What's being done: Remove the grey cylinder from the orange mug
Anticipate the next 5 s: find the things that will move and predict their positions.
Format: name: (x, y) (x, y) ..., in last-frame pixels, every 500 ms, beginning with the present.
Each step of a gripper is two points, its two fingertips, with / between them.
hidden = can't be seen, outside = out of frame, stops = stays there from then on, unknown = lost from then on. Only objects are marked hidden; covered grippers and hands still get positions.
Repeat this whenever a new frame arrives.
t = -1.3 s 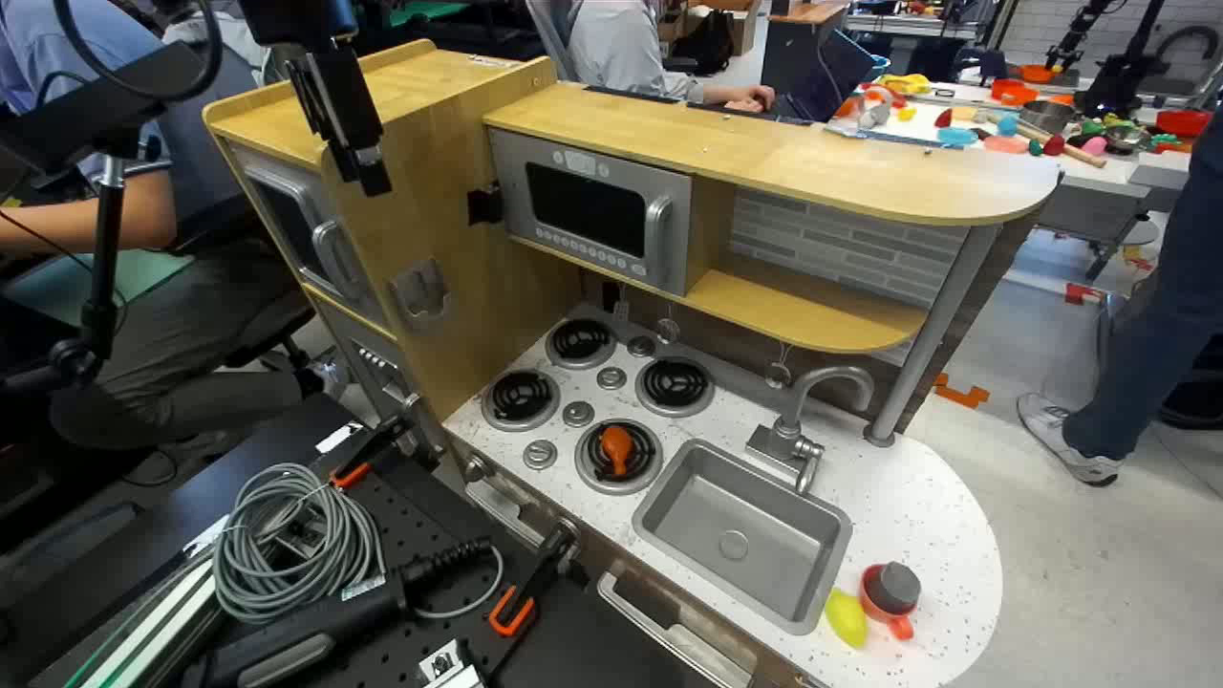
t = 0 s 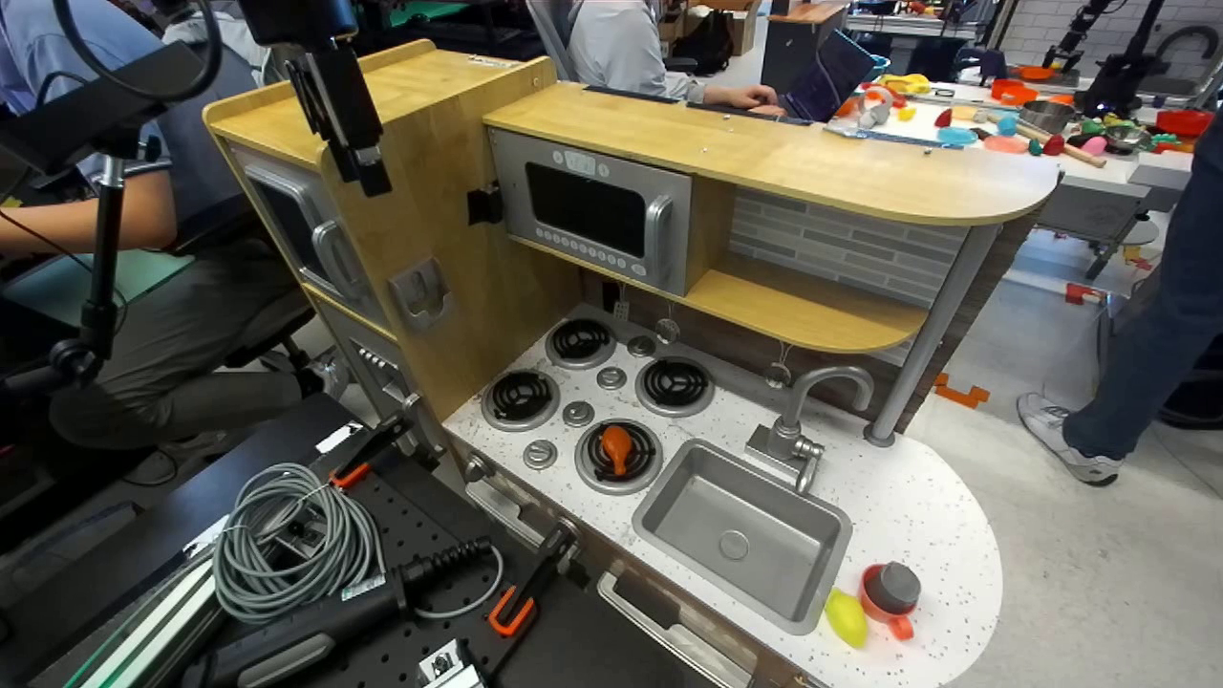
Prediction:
gripper: (377, 194)/(355, 181) (377, 194)/(355, 181) (422, 207)/(390, 189) (547, 256)/(497, 222) (716, 382)/(641, 323) (824, 537)/(742, 456) (862, 680)/(790, 579) outside/(850, 614) outside/(885, 602) (943, 652)/(883, 573) (939, 615)/(873, 545)

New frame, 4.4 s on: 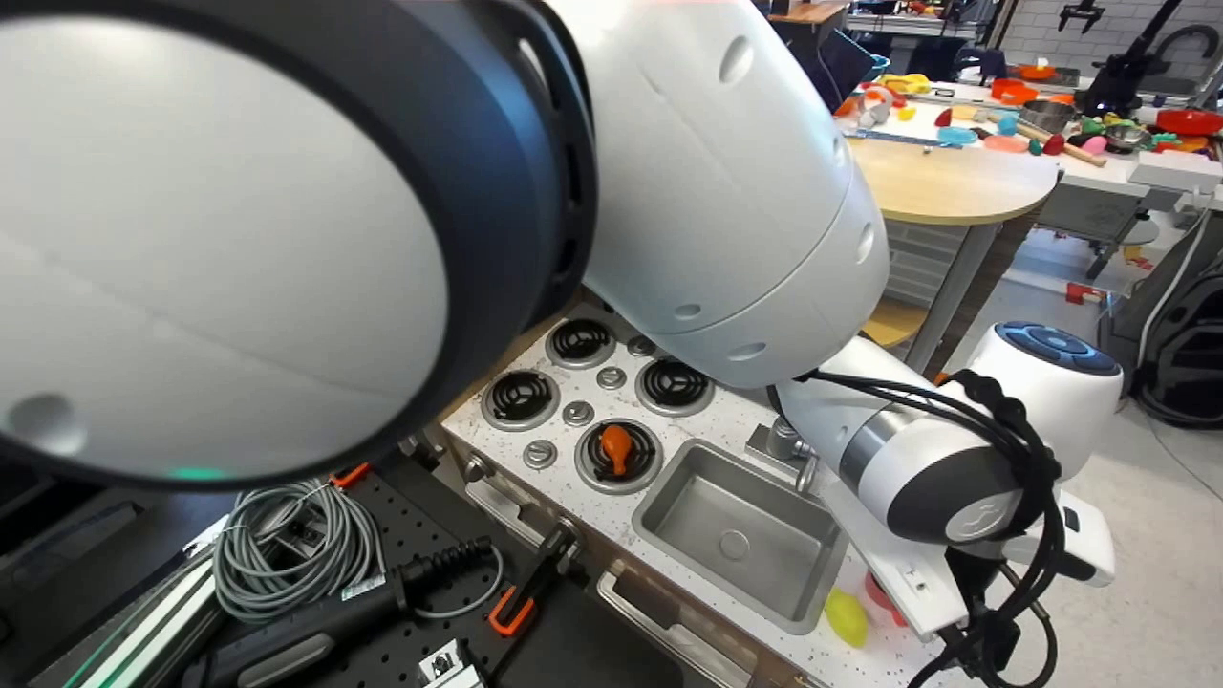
grey cylinder: hidden hidden (894, 577) (894, 577) (914, 555) (934, 533) (919, 531) (922, 512) (918, 511) (907, 537) (902, 548)
gripper: (944, 661)/(886, 580) (936, 617)/(873, 546) (942, 624)/(871, 559) (923, 595)/(870, 555) (932, 567)/(901, 547) (965, 531)/(932, 511) (945, 536)/(916, 514) (940, 518)/(915, 496) (937, 524)/(914, 502) (927, 559)/(900, 529) (965, 534)/(905, 476)

